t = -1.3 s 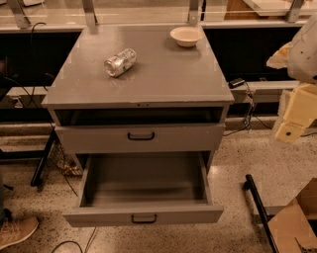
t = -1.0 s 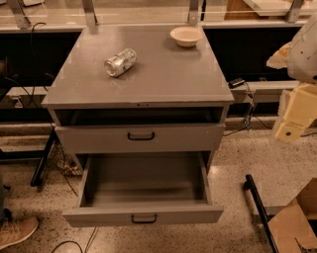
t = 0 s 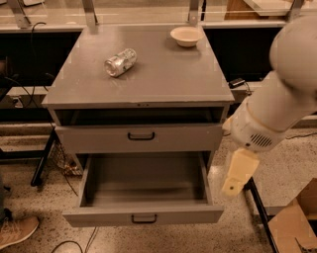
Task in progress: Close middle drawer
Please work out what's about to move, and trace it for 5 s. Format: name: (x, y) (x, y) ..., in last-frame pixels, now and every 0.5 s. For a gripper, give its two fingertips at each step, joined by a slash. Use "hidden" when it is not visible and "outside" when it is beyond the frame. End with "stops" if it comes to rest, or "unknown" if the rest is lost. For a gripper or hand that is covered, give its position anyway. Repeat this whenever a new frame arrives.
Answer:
grey drawer with black handle: (143, 190) (143, 190) (143, 190) (143, 190) (143, 190) (143, 190) (143, 190) (143, 190) (143, 187) (144, 184) (144, 184)
robot gripper with yellow fingers: (228, 197)/(223, 191) (225, 203)/(220, 197) (217, 217)/(213, 211) (199, 242)/(196, 237) (183, 251)/(179, 251) (182, 251)/(179, 251) (187, 250)/(184, 248) (194, 240)/(191, 234) (193, 225)/(191, 219) (190, 216)/(188, 211) (190, 215)/(187, 210)

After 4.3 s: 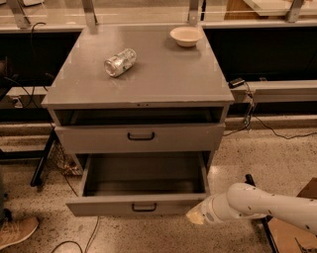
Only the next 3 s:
grey drawer with black handle: (144, 184) (144, 184) (144, 181) (144, 176) (144, 170) (145, 164) (145, 164)
robot gripper with yellow fingers: (190, 217)/(188, 212) (190, 215)/(187, 211) (188, 209)/(185, 204) (185, 200)/(183, 195) (180, 189)/(179, 185) (176, 181)/(175, 176) (173, 178)/(173, 173)

